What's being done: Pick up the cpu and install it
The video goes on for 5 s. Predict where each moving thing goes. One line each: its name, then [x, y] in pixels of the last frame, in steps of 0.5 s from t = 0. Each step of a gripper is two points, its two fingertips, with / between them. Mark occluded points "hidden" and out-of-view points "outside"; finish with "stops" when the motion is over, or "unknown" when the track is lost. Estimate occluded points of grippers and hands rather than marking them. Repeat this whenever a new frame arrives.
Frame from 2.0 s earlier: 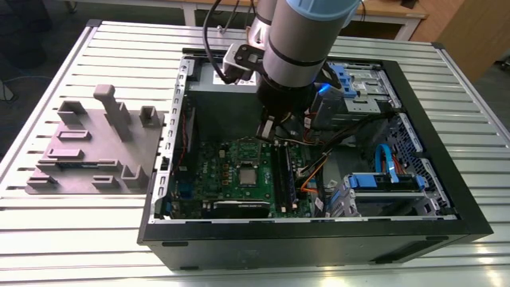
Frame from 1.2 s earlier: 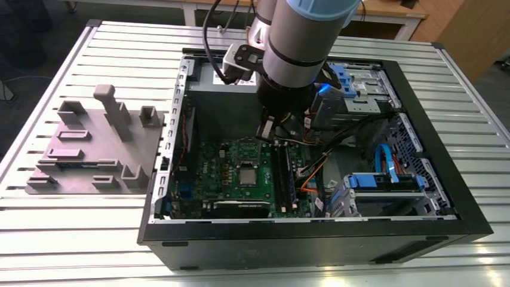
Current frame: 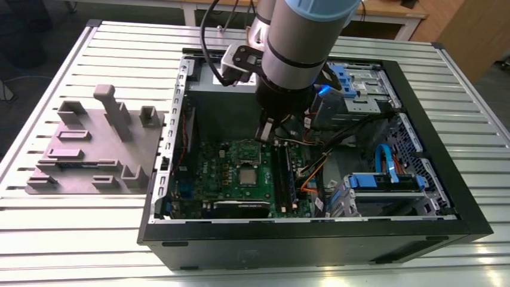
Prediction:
metal CPU socket cover: [248, 154] [248, 155] [248, 157] [248, 159] [248, 161] [248, 165] [248, 175] stops
gripper: [265, 138]/[265, 139] [265, 140]/[265, 141] [265, 143]/[265, 144] [265, 146]/[265, 146] [265, 148]/[265, 148] [265, 151]/[265, 151] [265, 152]/[265, 153] [263, 153]/[263, 153] [260, 154]/[260, 155] [259, 156]/[259, 156] [256, 156]/[256, 156]

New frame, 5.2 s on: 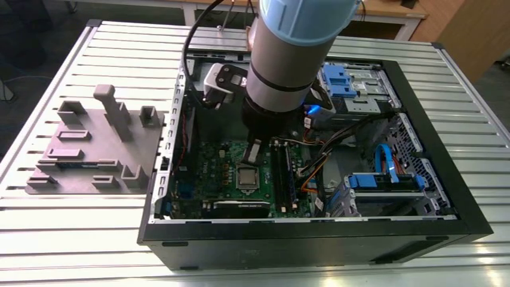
gripper: [255, 156]/[255, 157] [254, 157]/[254, 157] [254, 157]/[254, 157] [255, 156]/[254, 157] [257, 156]/[257, 156] [266, 156]/[266, 156] [270, 156]/[270, 156] [270, 156]/[270, 156] [270, 155]/[270, 155] stops

